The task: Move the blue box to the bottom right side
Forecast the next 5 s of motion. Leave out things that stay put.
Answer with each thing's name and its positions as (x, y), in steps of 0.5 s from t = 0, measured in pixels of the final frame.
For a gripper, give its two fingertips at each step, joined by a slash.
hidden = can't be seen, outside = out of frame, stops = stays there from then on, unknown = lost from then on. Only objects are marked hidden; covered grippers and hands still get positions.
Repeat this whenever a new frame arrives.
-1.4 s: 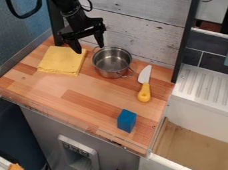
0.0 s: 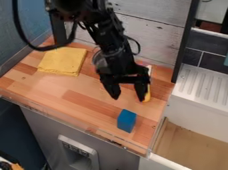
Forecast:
blue cube: (126, 121) (126, 121) (126, 121) (129, 121) (127, 113) (104, 95) (74, 76) (42, 70) (30, 77) (34, 78) (35, 79)
black robot gripper: (116, 98)/(142, 100) (116, 113)/(141, 118) (117, 125)/(142, 132) (120, 126)/(139, 131) (119, 120)/(136, 124) (96, 102)/(114, 103) (67, 84)/(85, 82) (35, 79)/(53, 75) (24, 86)/(41, 81) (26, 87)/(43, 83) (25, 88)/(48, 82)

